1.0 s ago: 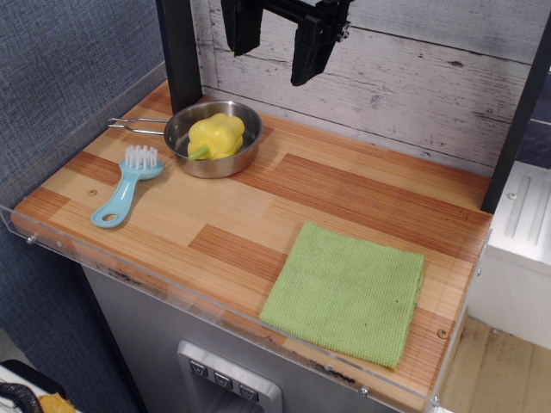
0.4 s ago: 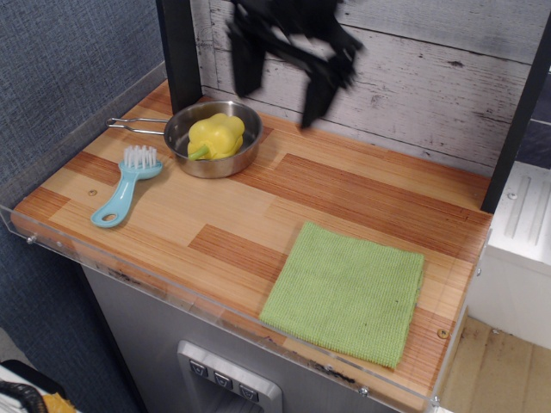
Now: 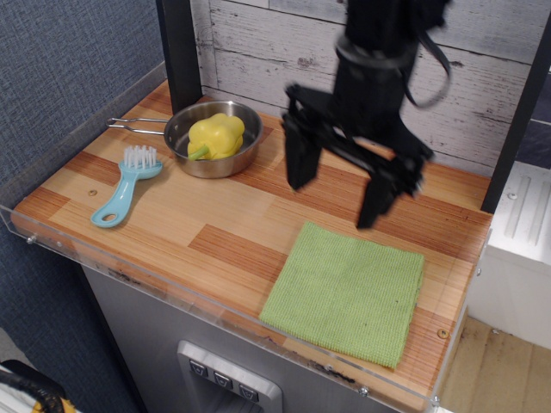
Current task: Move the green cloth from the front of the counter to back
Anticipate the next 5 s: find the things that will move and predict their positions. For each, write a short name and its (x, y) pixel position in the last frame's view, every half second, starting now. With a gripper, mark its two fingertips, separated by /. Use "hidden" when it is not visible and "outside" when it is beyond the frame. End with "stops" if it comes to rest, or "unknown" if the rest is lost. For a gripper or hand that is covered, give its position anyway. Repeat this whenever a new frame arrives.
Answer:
green cloth: (346, 291) (346, 291) (346, 291) (346, 291) (346, 291) (360, 276) (381, 255) (382, 212) (371, 185) (380, 171) (389, 157)
black robot gripper: (297, 188)/(364, 227) (313, 243)/(382, 290) (306, 273)/(373, 321) (298, 290)/(361, 334) (297, 300)/(354, 342) (312, 285)/(364, 325) (335, 259)/(382, 298) (338, 213)/(379, 248) (331, 188)/(370, 217) (338, 144)/(384, 172) (346, 101)/(397, 127)

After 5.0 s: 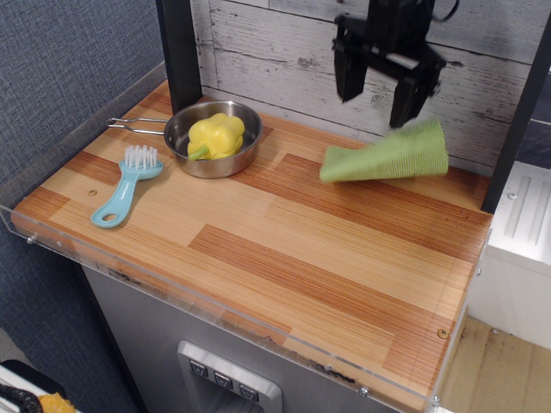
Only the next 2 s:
green cloth: (389, 157) (383, 185) (381, 191) stops
black robot gripper: (346, 101)/(397, 127) (361, 45)/(421, 74) (335, 88)/(405, 129) (227, 114)/(293, 153) (175, 147)/(235, 176)

